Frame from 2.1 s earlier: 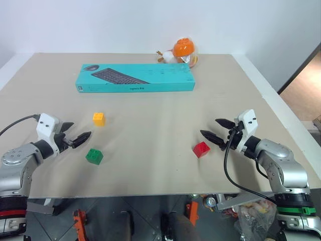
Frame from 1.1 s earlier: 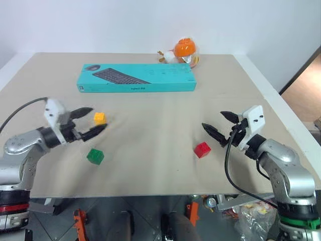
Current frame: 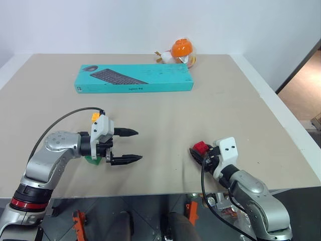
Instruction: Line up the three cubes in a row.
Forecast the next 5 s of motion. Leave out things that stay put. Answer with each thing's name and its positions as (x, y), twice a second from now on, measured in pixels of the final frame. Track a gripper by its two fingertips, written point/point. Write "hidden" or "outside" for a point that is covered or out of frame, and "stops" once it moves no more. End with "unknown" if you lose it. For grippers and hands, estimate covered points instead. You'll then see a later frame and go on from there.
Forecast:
red cube: (201, 149) (186, 129) (174, 126) (170, 130) (166, 133) stops
green cube: (93, 158) (92, 158) (92, 158) (91, 159) (90, 159) (91, 156) (89, 157) (99, 153) (123, 139) (147, 126) (147, 131)
left gripper: (138, 133)/(142, 157) (138, 135)/(143, 158) (123, 131)/(133, 151) (105, 125)/(120, 142) (87, 125)/(108, 138) (75, 146)/(99, 155) (84, 152)/(101, 153) (95, 147)/(110, 150) (124, 134)/(134, 140) (154, 122)/(157, 131) (153, 128)/(156, 137)
right gripper: (206, 145)/(190, 149) (191, 125)/(178, 133) (176, 116)/(169, 130) (171, 115)/(166, 133) (166, 113)/(164, 136) (165, 110)/(160, 134) (164, 110)/(159, 135) (159, 124)/(159, 151) (166, 126)/(162, 150) (177, 121)/(167, 143) (179, 120)/(168, 142)

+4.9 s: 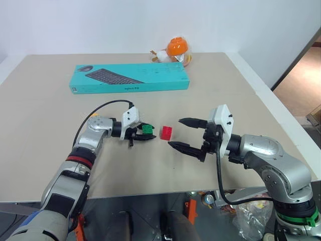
yellow cube: (94, 119) (94, 119) (94, 119) (94, 119) (94, 119) (94, 119) (94, 119) (112, 127) (118, 138) (122, 137) (125, 137)
left gripper: (154, 128)/(156, 137) (150, 130)/(152, 139) (129, 119)/(137, 128) (107, 107)/(122, 116) (93, 107)/(111, 113) (90, 112)/(106, 115) (88, 118)/(100, 117) (109, 123)/(118, 130) (118, 132)/(122, 142) (122, 131)/(126, 141) (125, 131)/(129, 141)

